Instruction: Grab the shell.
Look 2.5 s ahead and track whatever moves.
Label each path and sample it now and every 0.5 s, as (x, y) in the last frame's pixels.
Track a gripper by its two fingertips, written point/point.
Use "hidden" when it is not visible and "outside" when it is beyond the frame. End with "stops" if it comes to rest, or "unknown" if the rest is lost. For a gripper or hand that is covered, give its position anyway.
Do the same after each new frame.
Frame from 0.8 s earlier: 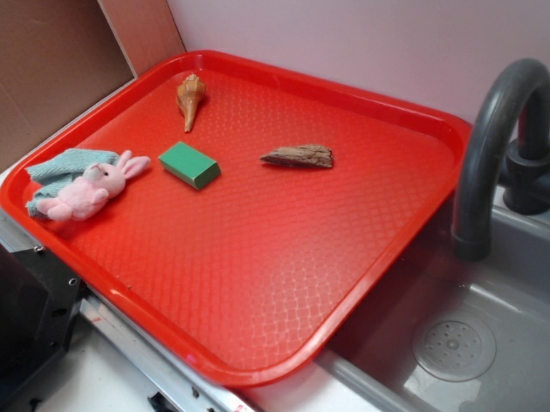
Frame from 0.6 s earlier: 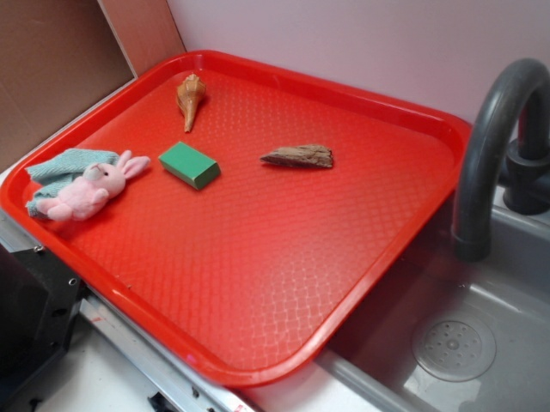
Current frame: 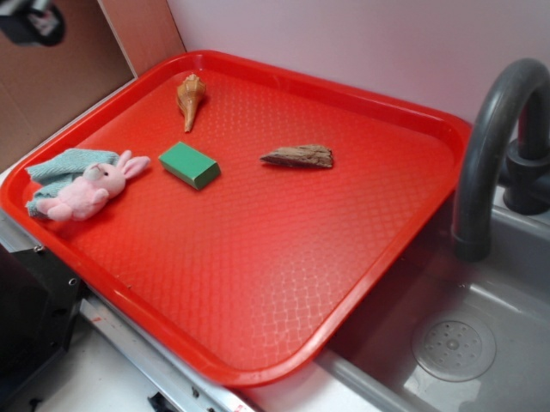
orange-brown conch shell: (191, 98) (191, 98) (191, 98) (191, 98) (188, 100) (179, 104)
robot's right gripper: outside/(50, 47) (77, 66)/(136, 59) (126, 74)/(181, 66) (156, 93)/(206, 86) (172, 107)/(216, 103) (174, 112)/(212, 108)

